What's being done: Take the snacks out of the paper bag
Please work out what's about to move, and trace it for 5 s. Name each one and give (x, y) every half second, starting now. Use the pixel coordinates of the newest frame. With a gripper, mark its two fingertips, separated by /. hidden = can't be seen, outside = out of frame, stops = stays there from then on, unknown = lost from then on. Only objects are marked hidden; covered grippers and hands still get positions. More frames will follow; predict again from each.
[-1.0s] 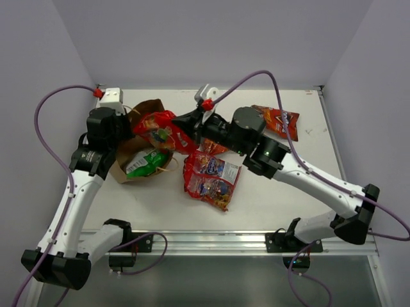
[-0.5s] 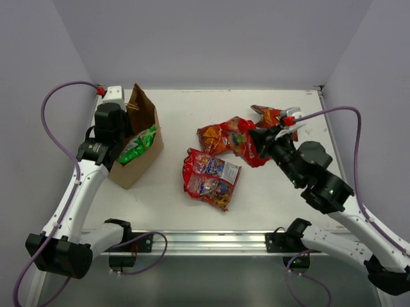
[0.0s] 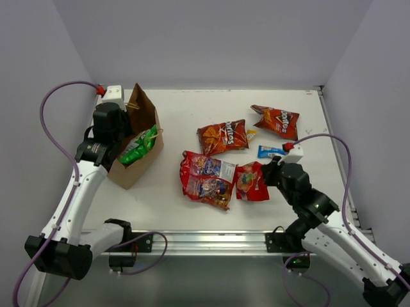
brown paper bag: (135, 138) (136, 138) (145, 139) (150, 152) (149, 153) (149, 154) (151, 155) (151, 149) (147, 141) (145, 140) (150, 141)
small red fruit candy bag: (252, 182) (272, 184) (275, 184) stops
green and white chip bag: (137, 147) (139, 148) (154, 155) (156, 171) (154, 172) (153, 173) (152, 167) (151, 156) (190, 145) (229, 96) (208, 96)
robot's left gripper: (126, 121)/(126, 121) (128, 121)/(128, 121) (130, 119)/(130, 119) (132, 120)/(132, 120) (135, 121)/(135, 121) (138, 122)/(138, 122) (138, 124)/(138, 124) (136, 125)/(136, 125) (129, 124)/(129, 124) (125, 119)/(125, 119) (125, 120)/(125, 120)
robot's right gripper: (262, 167)/(262, 167) (273, 158)/(291, 167) (203, 137)/(222, 132) (159, 158)/(168, 135) (165, 181)/(163, 155) (161, 182)/(158, 166) (159, 170)/(159, 169) (175, 156)/(174, 156) (225, 155)/(225, 154) (250, 116)/(251, 115) (216, 95)/(217, 95)

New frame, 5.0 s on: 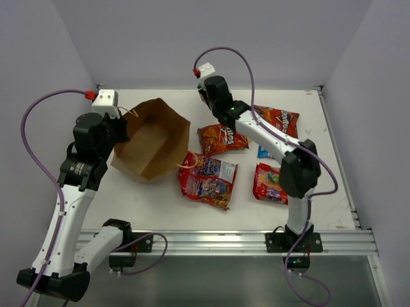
brown paper bag: (151, 141) (151, 142) (154, 143) (134, 131) (113, 121) (117, 122) stops
green and white chip bag: (206, 96) (201, 100) (197, 108) stops
robot's left gripper: (126, 120)/(126, 120) (127, 122)/(127, 122) (130, 120)/(130, 120) (108, 111)/(108, 111) (85, 106)/(85, 106) (76, 113)/(94, 102) (68, 103)/(91, 91) (80, 97)/(108, 92) (95, 107)/(124, 106) (89, 128)/(120, 130) (96, 138)/(125, 140)
robot's right gripper: (214, 95)/(215, 94) (190, 102)/(203, 97) (190, 111)/(211, 103) (235, 123)/(259, 116) (244, 142)/(267, 135) (243, 147)/(266, 141) (249, 149)/(272, 143) (271, 143)/(296, 138) (294, 146)/(319, 142) (316, 150)/(343, 148) (319, 152)/(347, 152)

